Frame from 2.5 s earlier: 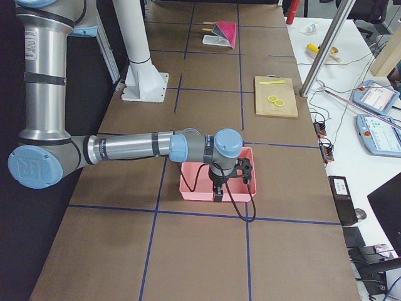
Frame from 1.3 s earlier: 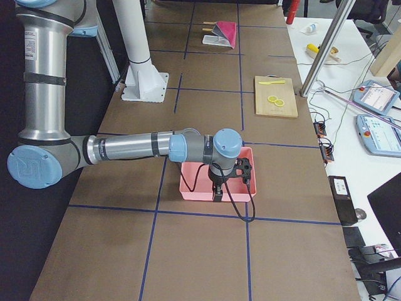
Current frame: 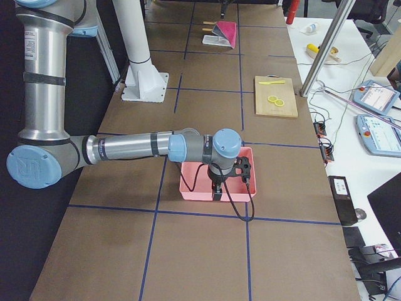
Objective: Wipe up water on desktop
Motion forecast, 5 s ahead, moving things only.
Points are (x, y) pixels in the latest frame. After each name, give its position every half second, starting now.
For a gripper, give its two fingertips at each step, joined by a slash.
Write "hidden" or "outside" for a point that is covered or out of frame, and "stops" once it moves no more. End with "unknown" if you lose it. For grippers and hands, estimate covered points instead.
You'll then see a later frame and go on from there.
pink cloth: (226, 33) (226, 33) (226, 33) (226, 33) (226, 32) (227, 32) (227, 34) (227, 39) (227, 45) (227, 55) (227, 66)
robot's left gripper: (225, 16)/(223, 20) (224, 19)/(222, 23) (223, 22)/(222, 24) (224, 22)/(223, 24) (224, 23)/(223, 24) (224, 23)/(223, 24) (225, 22)/(225, 22) (230, 19)/(230, 19) (227, 32)/(227, 32) (226, 46)/(226, 46) (227, 58)/(227, 59)
robot's right gripper: (214, 175)/(215, 196) (214, 175)/(214, 196) (214, 174)/(214, 195) (214, 173)/(214, 194) (214, 174)/(214, 195) (214, 174)/(214, 195) (216, 169)/(217, 190) (219, 153)/(222, 174) (226, 126)/(231, 144) (229, 95)/(233, 110) (219, 73)/(223, 86)

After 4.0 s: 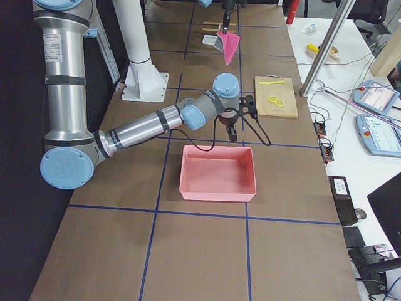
pink cloth: (227, 45) (227, 56) (227, 67) (226, 75) (223, 76) (220, 75) (217, 75) (217, 75) (216, 76) (215, 80) (212, 87)
robot's left gripper: (226, 33)/(226, 33) (226, 47)/(226, 47) (227, 59)/(227, 60) (222, 67)/(222, 67) (221, 67)/(221, 67) (217, 65)/(218, 65) (214, 64)/(214, 64) (214, 64)/(214, 64) (214, 63)/(214, 63) (213, 59)/(218, 62) (223, 50)/(230, 53)
robot's right gripper: (226, 124)/(232, 142) (228, 92)/(232, 107) (218, 72)/(223, 85) (214, 63)/(219, 75) (211, 64)/(216, 75) (209, 65)/(215, 75) (207, 66)/(213, 75) (209, 68)/(212, 75) (211, 74)/(211, 74) (211, 75)/(211, 76) (209, 83)/(209, 83)

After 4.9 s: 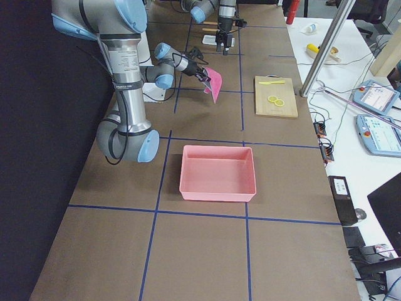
pink cloth: (213, 83) (210, 98) (206, 112) (206, 109) (207, 99) (208, 106) (208, 112) (209, 107) (208, 109) (207, 125) (209, 141)
robot's left gripper: (220, 52)/(226, 55) (231, 44)/(238, 47) (237, 38)/(243, 41) (239, 35)/(244, 37) (238, 31)/(242, 34) (239, 29)/(243, 32) (240, 27)/(244, 30) (243, 20)/(246, 23) (246, 14)/(247, 17) (246, 11)/(246, 15) (246, 8)/(245, 13)
robot's right gripper: (210, 81)/(210, 81) (204, 97)/(204, 97) (202, 116)/(202, 116) (207, 99)/(207, 100) (206, 93)/(206, 93) (200, 118)/(200, 118) (203, 122)/(203, 122) (208, 99)/(208, 99) (206, 103)/(206, 103) (204, 116)/(204, 116) (214, 121)/(214, 121)

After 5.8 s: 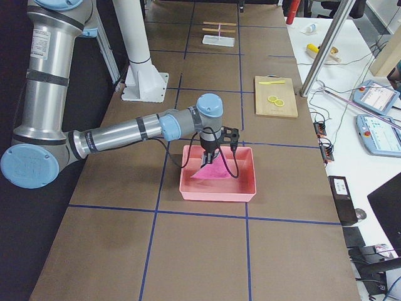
pink cloth: (213, 169) (213, 173) (213, 177) stops
robot's left gripper: (244, 8)/(243, 13) (244, 8)/(243, 13) (244, 8)/(243, 13) (243, 8)/(242, 13) outside/(242, 3) outside outside outside stops
robot's right gripper: (212, 162)/(211, 162) (214, 166)/(214, 167) (213, 164)/(213, 170) (215, 151)/(214, 168) (221, 158)/(220, 178) (222, 176)/(223, 197) (224, 180)/(225, 202) (223, 181)/(224, 203) (221, 182)/(222, 204) stops

